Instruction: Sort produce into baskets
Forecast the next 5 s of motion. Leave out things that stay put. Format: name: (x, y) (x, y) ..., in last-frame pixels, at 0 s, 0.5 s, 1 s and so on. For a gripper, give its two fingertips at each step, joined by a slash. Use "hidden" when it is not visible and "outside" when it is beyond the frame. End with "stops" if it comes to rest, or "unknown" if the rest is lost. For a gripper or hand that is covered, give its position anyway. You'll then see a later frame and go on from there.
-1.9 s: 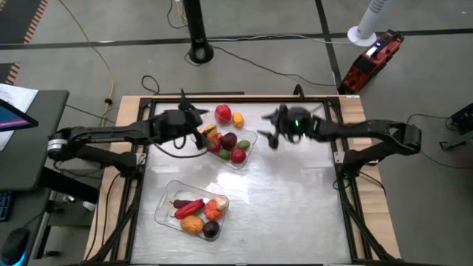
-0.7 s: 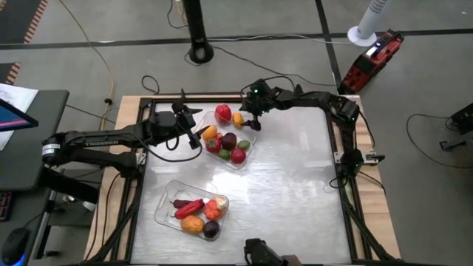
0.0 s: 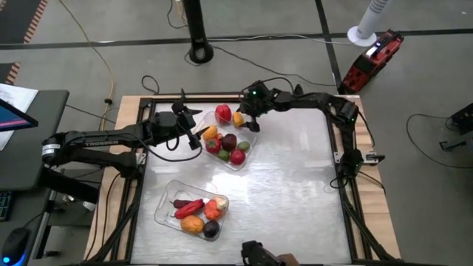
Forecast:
yellow lemon: (238, 119) (239, 121) (240, 121) (244, 116) (246, 113) (245, 115) (248, 113) (239, 128) (240, 143) (245, 149) (245, 149)
robot's left gripper: (202, 112)/(209, 126) (202, 112)/(209, 127) (202, 112)/(209, 127) (203, 114)/(209, 128) (204, 114)/(210, 129) (203, 116)/(209, 130) (202, 116)/(208, 131) (203, 115)/(209, 129) (204, 110)/(211, 123) (210, 94)/(218, 105) (204, 94)/(213, 102)
robot's right gripper: (238, 127)/(236, 113) (238, 129)/(235, 115) (240, 129)/(238, 118) (244, 120)/(243, 108) (245, 116)/(245, 105) (243, 123)/(245, 109) (245, 122)/(245, 113) (236, 135)/(234, 124) (232, 146)/(228, 131) (241, 120)/(241, 107) (242, 121)/(241, 108)

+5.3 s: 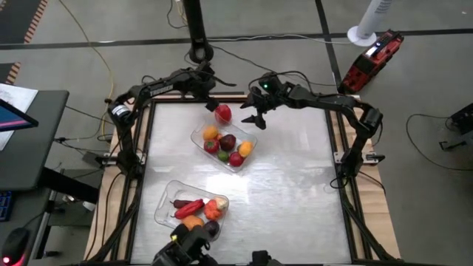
red bell pepper: (223, 114) (231, 120) stops
robot's left gripper: (204, 98)/(213, 106) (224, 108)/(230, 117) (227, 96)/(231, 107) (211, 100)/(218, 113) (201, 97)/(209, 109) (200, 100)/(208, 112) stops
robot's right gripper: (241, 121)/(241, 108) (250, 121)/(248, 108) (248, 121)/(247, 109) (243, 128)/(242, 118) (241, 129)/(241, 119) (239, 127)/(239, 121) (240, 123)/(240, 122) (243, 121)/(243, 121) (244, 119)/(244, 119) (245, 123)/(245, 115) (240, 125)/(241, 118)

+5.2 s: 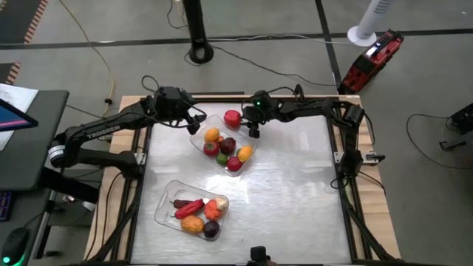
red bell pepper: (233, 119) (234, 117) (236, 116) (231, 133) (225, 146) (221, 151) (221, 151) (222, 151) (226, 147) (221, 142) (206, 173)
robot's left gripper: (198, 102)/(206, 115) (198, 102)/(206, 115) (198, 102)/(206, 114) (199, 100)/(207, 112) (204, 106)/(210, 121) (214, 124)/(220, 136) (219, 137)/(223, 150) (216, 137)/(225, 151) (217, 141)/(224, 153) (218, 137)/(223, 148) (215, 174)/(211, 189)
robot's right gripper: (240, 124)/(241, 118) (241, 121)/(241, 120) (243, 118)/(243, 117) (243, 120)/(243, 118) (241, 135)/(241, 126) (243, 135)/(243, 126) (245, 143)/(244, 134) (247, 136)/(246, 126) (247, 135)/(246, 125) (252, 130)/(252, 120) (258, 126)/(259, 118)

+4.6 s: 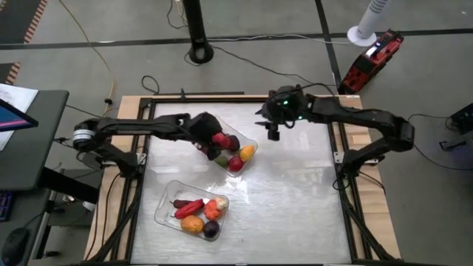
red bell pepper: (219, 141) (203, 181) (199, 199) (201, 205) stops
robot's left gripper: (218, 134)/(223, 145) (208, 184)/(203, 199) (202, 186)/(199, 206) (195, 177)/(193, 196) (189, 172)/(186, 188) (183, 176)/(176, 191) (181, 171)/(175, 186) stops
robot's right gripper: (254, 125)/(254, 116) (258, 126)/(259, 118) (259, 133)/(260, 125) (272, 137)/(273, 130) (290, 144)/(290, 137) (298, 147)/(297, 140) (295, 153)/(294, 146) stops

